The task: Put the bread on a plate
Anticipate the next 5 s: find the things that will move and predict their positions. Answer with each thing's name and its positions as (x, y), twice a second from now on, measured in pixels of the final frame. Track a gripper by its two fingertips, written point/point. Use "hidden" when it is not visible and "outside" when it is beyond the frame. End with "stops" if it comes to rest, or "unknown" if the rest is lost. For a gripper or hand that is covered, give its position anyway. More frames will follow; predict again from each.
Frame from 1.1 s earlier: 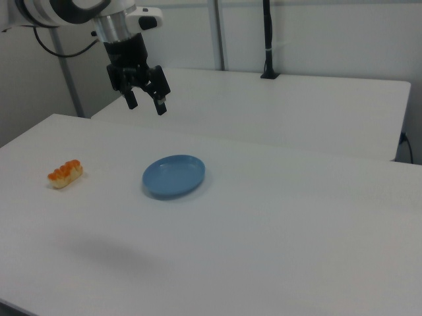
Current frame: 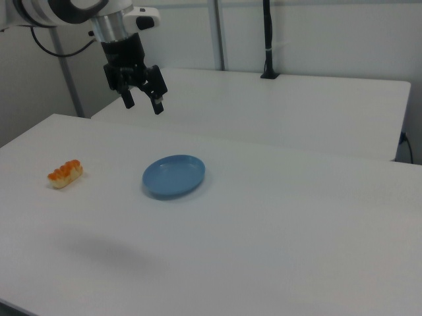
gripper: (159, 112)/(133, 107) (160, 113)/(133, 108) (160, 114)/(133, 109) (158, 114)/(130, 111) (121, 131)/(94, 122) (88, 152)/(71, 139) (76, 159)/(61, 149) (68, 173)/(54, 164) (65, 177)/(52, 169) (66, 184)/(53, 176) (64, 183)/(59, 180)

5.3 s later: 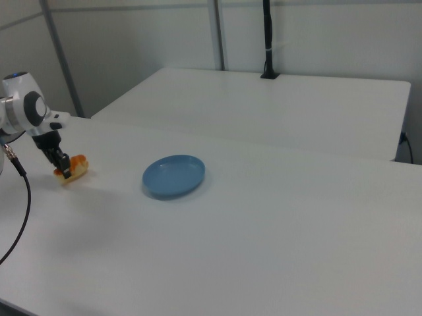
orange-topped bread roll: (71, 169) (113, 143) (147, 133) (163, 145) (169, 161) (174, 176) stops
gripper: (69, 178)/(65, 175) (113, 146)/(109, 144) (148, 143)/(143, 142) (165, 153)/(159, 153) (171, 171)/(165, 171) (182, 174)/(166, 174) (184, 165)/(166, 165) (159, 118)/(137, 116) (146, 101)/(123, 99) (155, 108)/(132, 104) (151, 111)/(128, 107)

